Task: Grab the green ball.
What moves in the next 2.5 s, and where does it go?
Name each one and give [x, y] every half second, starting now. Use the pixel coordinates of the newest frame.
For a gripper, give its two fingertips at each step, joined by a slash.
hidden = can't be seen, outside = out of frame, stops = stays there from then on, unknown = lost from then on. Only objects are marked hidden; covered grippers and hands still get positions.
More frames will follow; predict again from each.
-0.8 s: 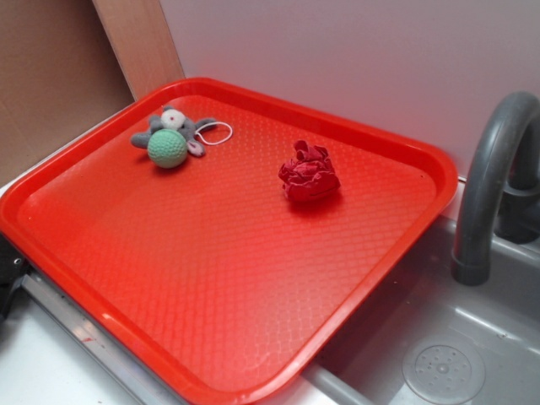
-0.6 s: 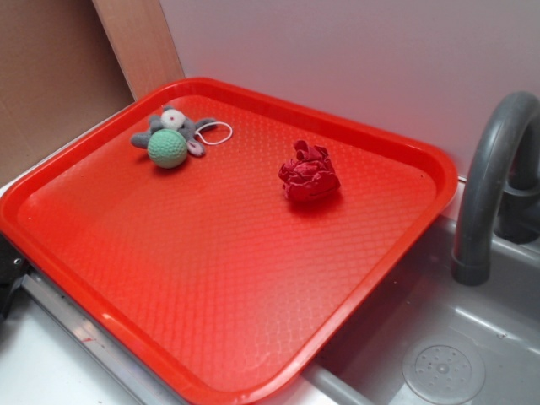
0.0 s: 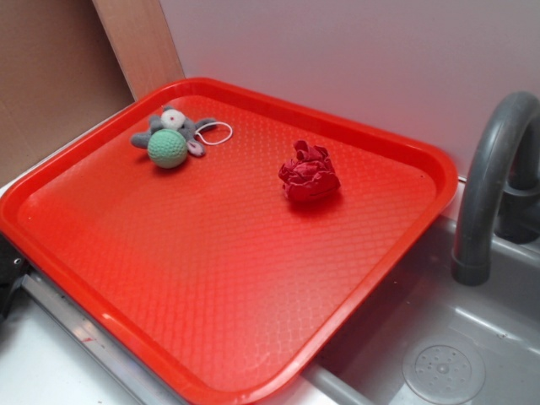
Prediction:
robot's right gripper: outside outside/[27, 28] [43, 70]/[101, 39] [121, 132]/[176, 113] [155, 170]/[207, 155] [162, 166]/[198, 158]

